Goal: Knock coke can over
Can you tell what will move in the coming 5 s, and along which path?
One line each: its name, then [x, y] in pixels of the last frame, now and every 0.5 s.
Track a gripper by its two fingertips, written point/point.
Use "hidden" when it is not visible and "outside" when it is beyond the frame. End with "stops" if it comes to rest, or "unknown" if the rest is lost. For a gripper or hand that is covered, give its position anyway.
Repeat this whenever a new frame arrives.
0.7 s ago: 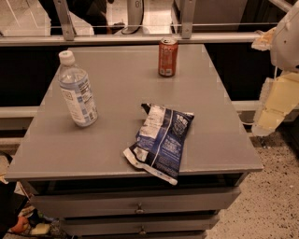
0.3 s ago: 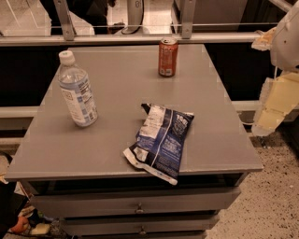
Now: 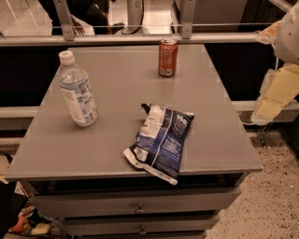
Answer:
robot gripper: [258, 122]/[257, 38] [240, 104]/[257, 36] [218, 90]/[248, 37] [201, 79]/[237, 39] [194, 73]/[231, 37] [185, 69]/[218, 36] [178, 65]/[207, 35] [173, 66]/[201, 37] [168, 67]/[195, 40] [163, 66]/[185, 43] [160, 59]/[170, 46]

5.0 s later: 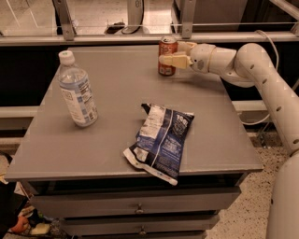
red coke can: [168, 56] [167, 55] [165, 54] [165, 51] [170, 45] [177, 46] [183, 53] [178, 61] [172, 66] [168, 68] [168, 68]
robot gripper: [160, 59]/[170, 46] [160, 58]/[169, 46] [158, 56]/[166, 46] [157, 54]/[165, 43] [162, 49]/[167, 39] [168, 50]/[172, 40] [175, 58]/[178, 47] [171, 67]/[173, 55] [165, 73]/[168, 60] [162, 76]/[165, 63] [161, 77]/[165, 63]

